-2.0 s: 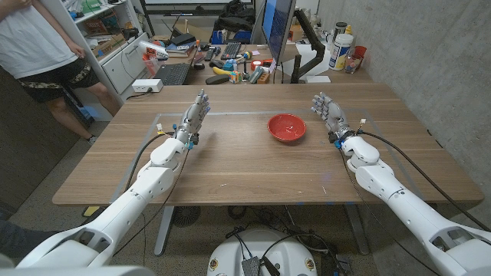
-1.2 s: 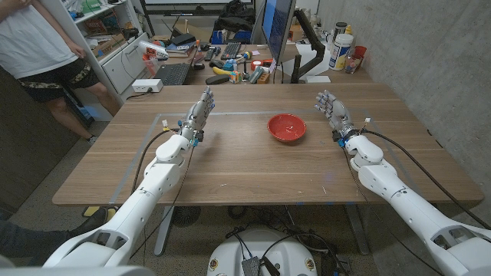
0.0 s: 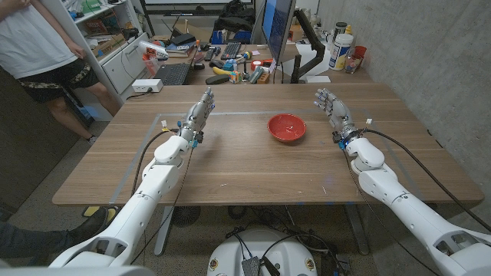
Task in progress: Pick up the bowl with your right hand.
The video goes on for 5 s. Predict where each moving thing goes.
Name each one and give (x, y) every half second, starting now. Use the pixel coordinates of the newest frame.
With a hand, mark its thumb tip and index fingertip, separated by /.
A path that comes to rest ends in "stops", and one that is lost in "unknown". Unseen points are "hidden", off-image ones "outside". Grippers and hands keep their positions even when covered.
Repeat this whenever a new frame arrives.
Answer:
right robot hand: (321, 100)/(321, 90) (321, 99)/(318, 89) (321, 98)/(318, 87) (320, 97)/(317, 85) (318, 96)/(316, 84) (317, 96)/(314, 85) (316, 95)/(313, 85) (313, 96)/(310, 86) (311, 96)/(308, 87) (310, 98)/(308, 88) (308, 101)/(305, 89)

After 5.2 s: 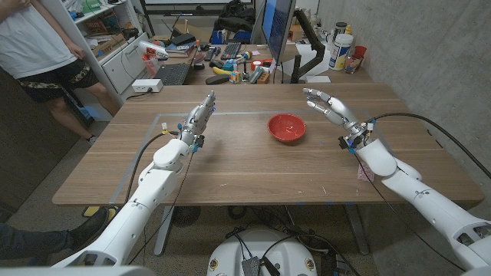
right robot hand: (307, 102)/(304, 90) (304, 105)/(300, 91) (301, 109)/(297, 93) (299, 113)/(295, 96) (297, 119)/(292, 99) (296, 125)/(290, 101) (294, 129)/(287, 105) (292, 133)/(284, 109) (292, 137)/(282, 113) (291, 139)/(281, 116) (291, 140)/(280, 118)

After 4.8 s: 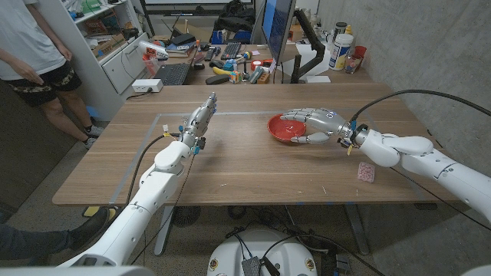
right robot hand: (291, 140)/(280, 117) (291, 141)/(279, 120) (290, 142)/(278, 122) (288, 144)/(277, 124) (288, 145)/(277, 126) (288, 146)/(278, 126) (288, 146)/(277, 127) (287, 146)/(278, 127) (287, 146)/(279, 128) (288, 146)/(280, 129) (290, 146)/(282, 131)

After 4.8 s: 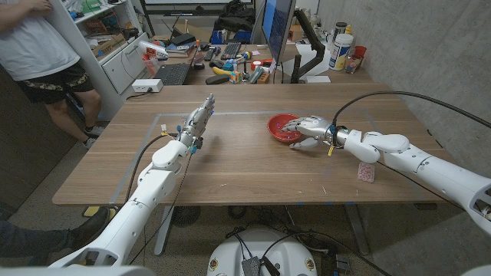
red bowl: (286, 127) (286, 127) (286, 127) (286, 126) (285, 126) (280, 126) (276, 126) (276, 125) (275, 124) (274, 122) (274, 118)
right robot hand: (289, 146)/(282, 130) (290, 146)/(283, 132) (290, 143)/(283, 133) (290, 141)/(284, 133) (290, 140)/(284, 134) (289, 138)/(283, 134) (288, 137)/(282, 134) (287, 136)/(282, 133) (286, 135)/(281, 132) (286, 132)/(280, 129) (286, 129)/(280, 127)

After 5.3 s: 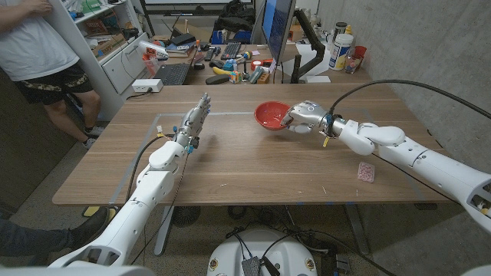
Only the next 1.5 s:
red bowl: (273, 116) (273, 111) (274, 106) (274, 103)
right robot hand: (287, 127)/(281, 125) (287, 124)/(281, 121) (287, 120)/(281, 116) (288, 117)/(282, 113)

